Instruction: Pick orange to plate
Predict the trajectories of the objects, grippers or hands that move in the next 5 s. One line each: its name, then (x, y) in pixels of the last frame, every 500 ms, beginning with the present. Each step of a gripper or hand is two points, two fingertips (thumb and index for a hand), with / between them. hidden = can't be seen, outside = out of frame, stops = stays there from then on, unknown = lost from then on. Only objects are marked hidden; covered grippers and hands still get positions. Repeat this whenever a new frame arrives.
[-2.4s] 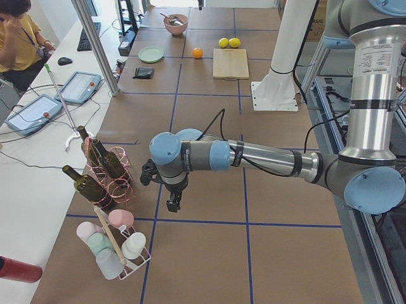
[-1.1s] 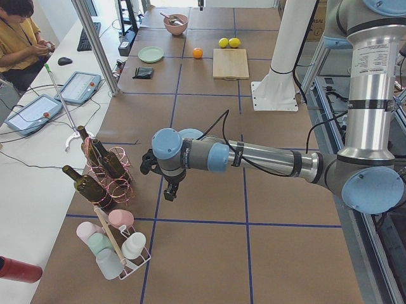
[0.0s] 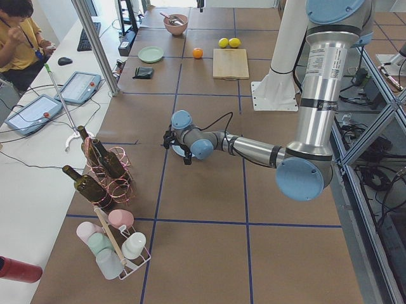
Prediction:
light blue plate: (189, 143) (189, 143) (189, 141) (190, 125) (192, 104) (193, 89) stops
left gripper: (187, 165)/(188, 161) (186, 164)/(187, 160) (185, 159)/(186, 157) (186, 140)/(187, 138) (188, 116)/(189, 115) (189, 100)/(190, 98) (191, 101)/(192, 99) (192, 103)/(193, 100) stops
right gripper: (201, 12)/(201, 10) (202, 12)/(202, 10) (202, 13)/(202, 11) (202, 13)/(202, 11) (201, 14)/(201, 12) (201, 15)/(201, 13) (201, 20)/(201, 18) (200, 31)/(200, 29) (199, 46)/(199, 44) (199, 50)/(199, 47) (198, 53)/(198, 49)
hand on the left: (19, 28)/(22, 30) (13, 24)/(10, 21) (13, 25)/(9, 21) (13, 24)/(9, 20) (14, 23)/(10, 20) (13, 23)/(9, 19) (11, 24)/(7, 20) stops
hand on the right: (46, 48)/(50, 51) (47, 48)/(51, 51) (47, 49)/(51, 52) (47, 49)/(51, 52) (48, 48)/(52, 51) (49, 47)/(53, 50) (52, 45)/(55, 48) (52, 43)/(57, 46) (52, 41)/(58, 44) (49, 45)/(54, 48) (47, 49)/(51, 52)

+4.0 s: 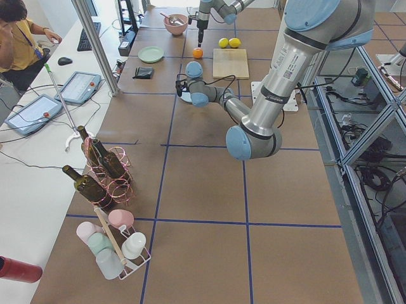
orange: (197, 53) (197, 53) (197, 53) (197, 53) (196, 53) (196, 53) hidden (192, 87) stops
right gripper: (199, 47)/(199, 45) (199, 50)/(199, 47) (198, 53)/(198, 50) (198, 55)/(198, 51) (197, 55)/(197, 51) (196, 58)/(196, 54) (194, 69)/(194, 65) (192, 83)/(192, 79) (192, 85)/(192, 81) (192, 81)/(192, 77) (192, 77)/(192, 73)
hand on the right: (52, 41)/(58, 44) (49, 45)/(54, 48) (46, 49)/(51, 52) (45, 51)/(49, 55) stops

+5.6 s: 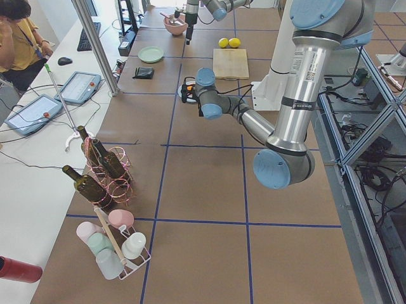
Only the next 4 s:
left gripper: (200, 117)/(202, 113) (186, 142)/(188, 139) (181, 170)/(184, 167) (179, 198)/(181, 194) (177, 215)/(180, 211) (179, 213)/(181, 209) stops
right gripper: (188, 44)/(188, 42) (188, 20)/(189, 17) outside outside outside outside outside outside outside
hand on the left: (10, 23)/(6, 18) (11, 23)/(6, 18) (10, 23)/(6, 19) (10, 24)/(5, 20) (14, 27)/(12, 25) (27, 36)/(30, 37) (24, 35)/(26, 36) (15, 31)/(14, 29) (5, 26)/(2, 23)

